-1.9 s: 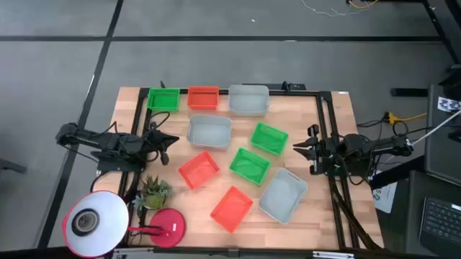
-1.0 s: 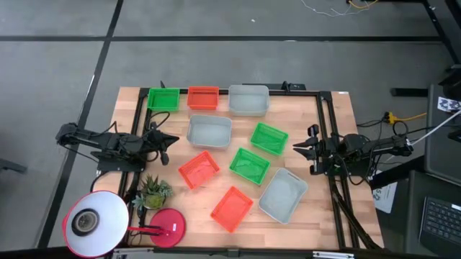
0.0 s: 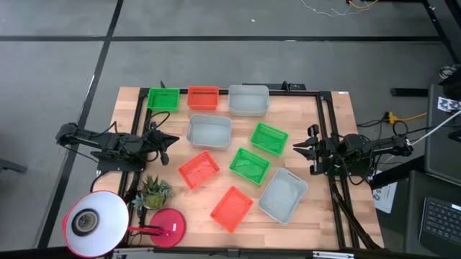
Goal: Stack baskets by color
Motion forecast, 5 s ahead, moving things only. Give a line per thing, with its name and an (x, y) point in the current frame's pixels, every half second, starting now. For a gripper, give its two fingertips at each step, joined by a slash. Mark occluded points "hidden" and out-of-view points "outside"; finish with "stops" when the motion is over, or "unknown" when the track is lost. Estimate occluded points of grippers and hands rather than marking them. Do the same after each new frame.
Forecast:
robot's right gripper: (294, 149)/(293, 146) (294, 149)/(293, 146) (294, 149)/(293, 146) (294, 149)/(293, 146) (294, 149)/(293, 146) (294, 149)/(293, 146) (296, 147)/(295, 144) (298, 145)/(297, 143) (294, 148)/(294, 145) (298, 131)/(298, 129) (282, 127)/(283, 125)

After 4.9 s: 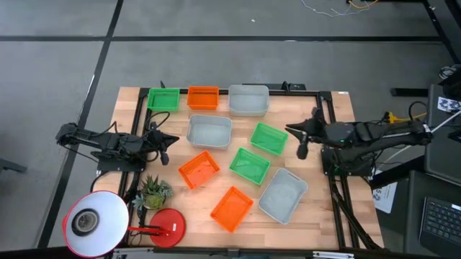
robot's left gripper: (180, 138)/(180, 138) (180, 138)/(180, 138) (179, 137)/(179, 137) (177, 131)/(177, 131) (180, 132)/(180, 132) (184, 145)/(184, 145) (184, 152)/(184, 152) (185, 148)/(185, 148) stops
robot's right gripper: (285, 128)/(286, 126) (274, 134)/(275, 132) (272, 132)/(273, 130) (272, 132)/(275, 124) (269, 130)/(273, 123) (273, 125)/(277, 118) (274, 131)/(277, 124) (255, 127)/(257, 120) (227, 144)/(226, 135) (220, 152)/(219, 144) (228, 151)/(227, 143)

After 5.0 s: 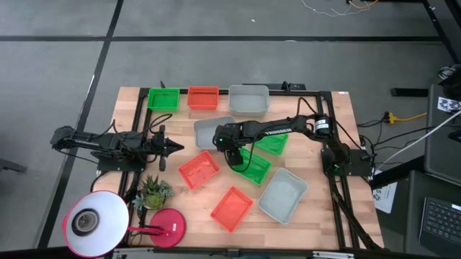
grey basket: (215, 133) (215, 133) (215, 132) (214, 130) (227, 97) (236, 93) (245, 92) (248, 96) stops
robot's right gripper: (228, 152)/(227, 144) (223, 153)/(221, 145) (223, 152)/(222, 147) (223, 146)/(222, 146) (237, 114)/(237, 114) (254, 97)/(254, 97) (254, 106)/(254, 106) (255, 107)/(255, 104) (260, 118)/(260, 112) (286, 154)/(286, 149) (295, 184)/(294, 179)

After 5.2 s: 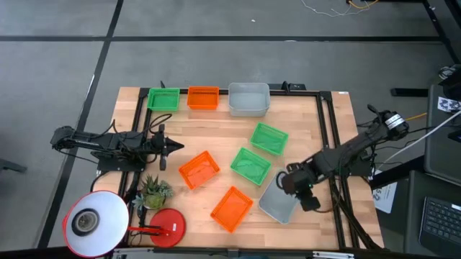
grey basket: (283, 196) (283, 196) (283, 196) (287, 183) (287, 158) (295, 99) (253, 71) (250, 79) (251, 85) (251, 91) (251, 94)
robot's right gripper: (296, 198)/(294, 193) (301, 205)/(298, 200) (301, 205)/(298, 199) (300, 201)/(300, 200) (296, 173)/(296, 172) (289, 108)/(289, 108) (254, 90)/(254, 90) (255, 97)/(255, 97) (259, 106)/(259, 106) (260, 107)/(260, 105) (260, 110)/(260, 106)

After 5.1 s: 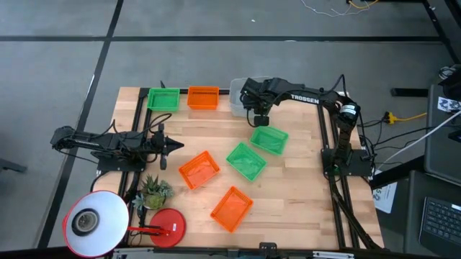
grey basket: (250, 99) (248, 100) (247, 100) (245, 101) (240, 101) stops
grey basket: (251, 95) (249, 95) (248, 96) (246, 96) (240, 98) (239, 98) (239, 97) stops
grey basket: (250, 101) (248, 102) (247, 102) (245, 103) (240, 103) stops
robot's right gripper: (258, 110)/(259, 107) (253, 104)/(254, 100) (275, 97)/(277, 93) (274, 101)/(275, 97) (263, 96)/(264, 92) (249, 104)/(250, 100) (242, 111)/(243, 107) (244, 110)/(244, 106) (241, 112)/(240, 109) (241, 107)/(240, 103) (244, 109)/(243, 105)

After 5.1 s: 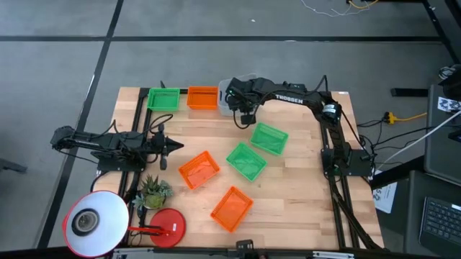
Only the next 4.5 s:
grey basket: (240, 94) (235, 89) (238, 79) (244, 70) (243, 79) (238, 83) (238, 88) (238, 95) stops
robot's right gripper: (243, 108)/(243, 106) (240, 103)/(240, 102) (237, 100)/(237, 100) (249, 90)/(249, 90) (243, 97)/(243, 97) (238, 100)/(238, 100) (239, 103)/(239, 103) (239, 106)/(239, 104) (240, 110)/(241, 107) (278, 139)/(278, 137)

